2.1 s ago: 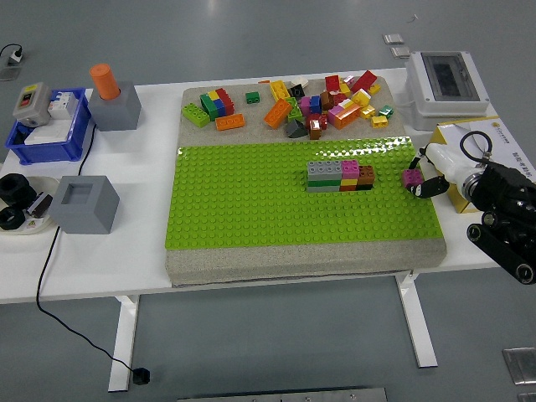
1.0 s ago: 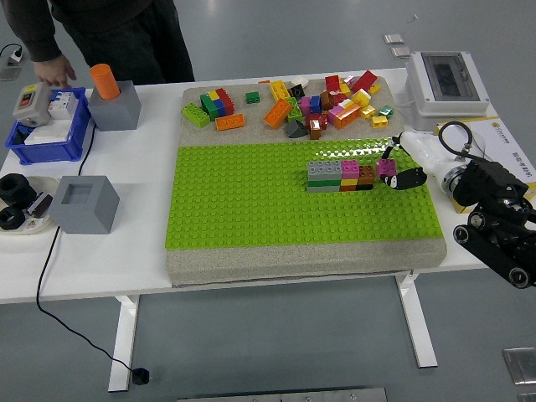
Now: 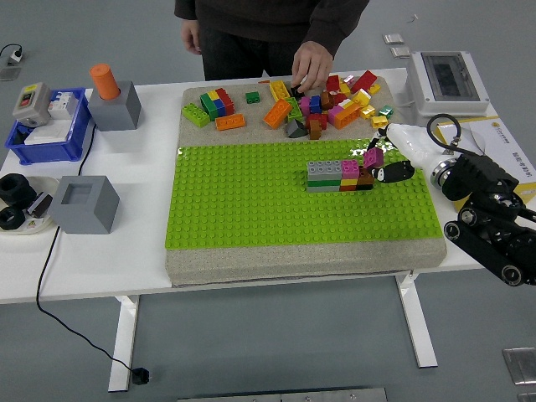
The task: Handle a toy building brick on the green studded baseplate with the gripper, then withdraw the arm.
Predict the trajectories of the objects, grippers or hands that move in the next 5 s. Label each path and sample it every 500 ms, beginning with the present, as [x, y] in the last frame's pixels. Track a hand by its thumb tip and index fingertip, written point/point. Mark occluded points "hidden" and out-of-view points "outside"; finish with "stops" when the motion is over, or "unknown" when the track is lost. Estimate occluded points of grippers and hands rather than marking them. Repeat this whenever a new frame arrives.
magenta square brick: [373, 158] [344, 158] [347, 159] [353, 162] [358, 162] [369, 163] [369, 165] stops
orange rectangular brick: [278, 113] [267, 85] [343, 57] [426, 147] [408, 178] stops
white and black robot hand: [368, 170]/[368, 149] [339, 170]/[338, 148] [342, 170]/[342, 149] [347, 170]/[351, 152] [352, 171]/[355, 152] [362, 172]/[365, 152] [362, 175]/[366, 155] [362, 177]/[365, 158] [361, 178]/[365, 159] [364, 179]/[364, 158] [364, 179]/[363, 149]
human hand on the left: [198, 49]/[200, 54] [210, 48]/[212, 53] [211, 62]/[207, 69] [216, 41]/[214, 47] [205, 21]/[205, 27] [175, 15]/[175, 22] outside outside outside outside outside
human hand on the right: [294, 79]/[292, 86] [267, 75]/[273, 95] [337, 47]/[332, 70] [416, 136]/[428, 147] [378, 113]/[394, 126] [242, 44]/[246, 49] [173, 59]/[180, 66] outside outside outside outside

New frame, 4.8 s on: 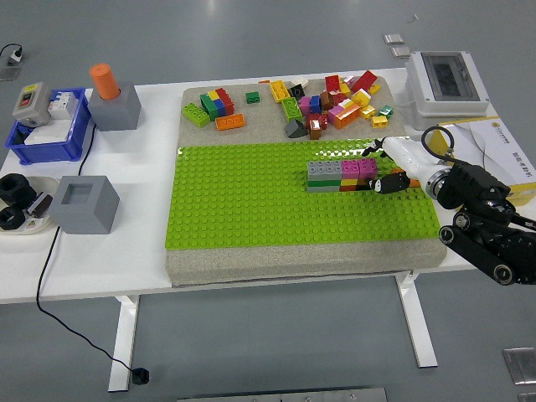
white and black robot hand: [368, 182]/[363, 155] [359, 175]/[363, 141] [353, 173]/[366, 139] [347, 177]/[369, 153] [346, 182]/[368, 162] [345, 188]/[367, 165] [340, 189]/[366, 166] [345, 188]/[367, 165] [345, 188]/[366, 166] [345, 189]/[366, 166] [344, 170]/[365, 149]

